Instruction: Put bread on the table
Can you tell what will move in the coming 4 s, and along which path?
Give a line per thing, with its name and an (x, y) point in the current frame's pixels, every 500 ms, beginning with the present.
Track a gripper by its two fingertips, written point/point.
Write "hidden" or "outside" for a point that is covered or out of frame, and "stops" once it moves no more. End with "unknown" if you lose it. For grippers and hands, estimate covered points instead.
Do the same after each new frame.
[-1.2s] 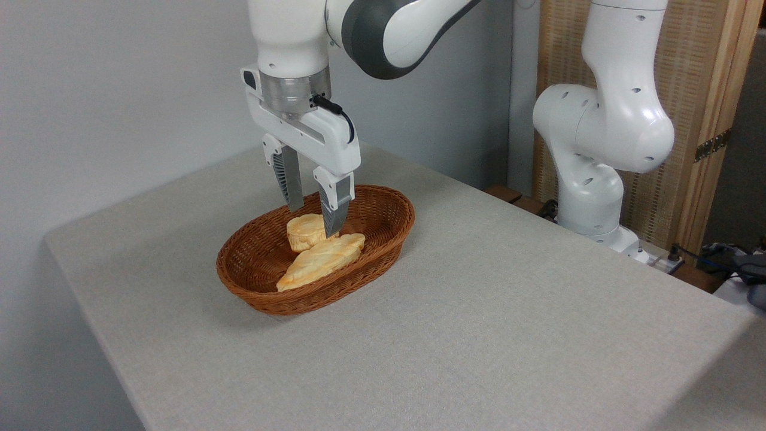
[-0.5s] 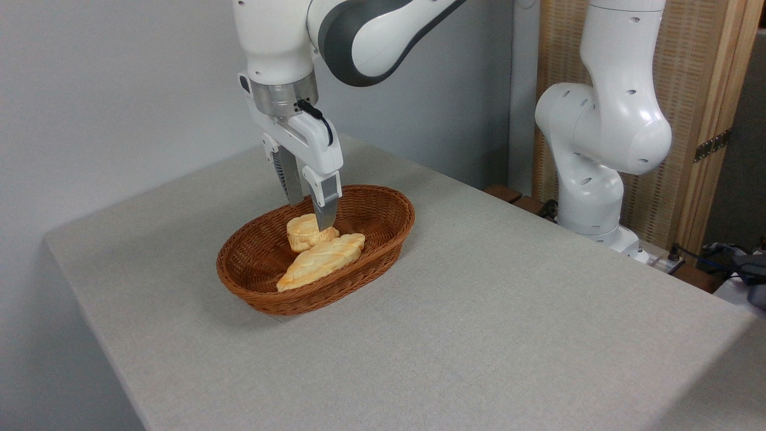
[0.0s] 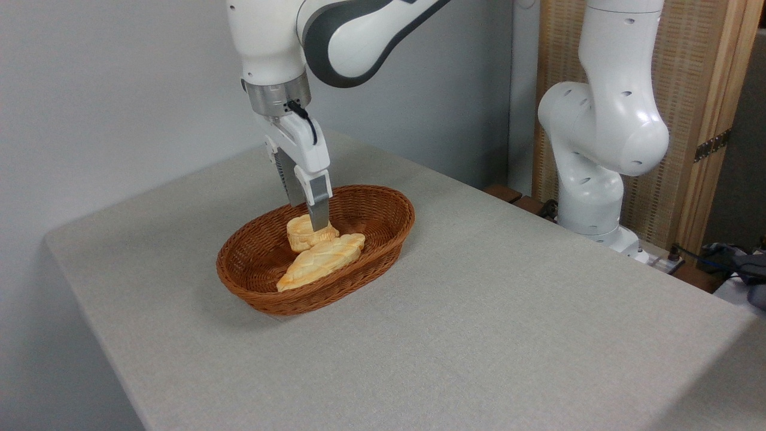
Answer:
small round bread: (311, 232) (311, 232) (311, 232) (311, 233) (310, 234) (301, 229) (303, 244) (327, 286) (359, 334)
robot gripper: (298, 208)/(320, 231) (300, 215)/(320, 239) (301, 222)/(320, 246) (302, 227)/(318, 249) (304, 230)/(317, 248) (294, 224)/(307, 241) (292, 234)/(315, 254) (308, 264)/(340, 288) (329, 297)/(369, 324)

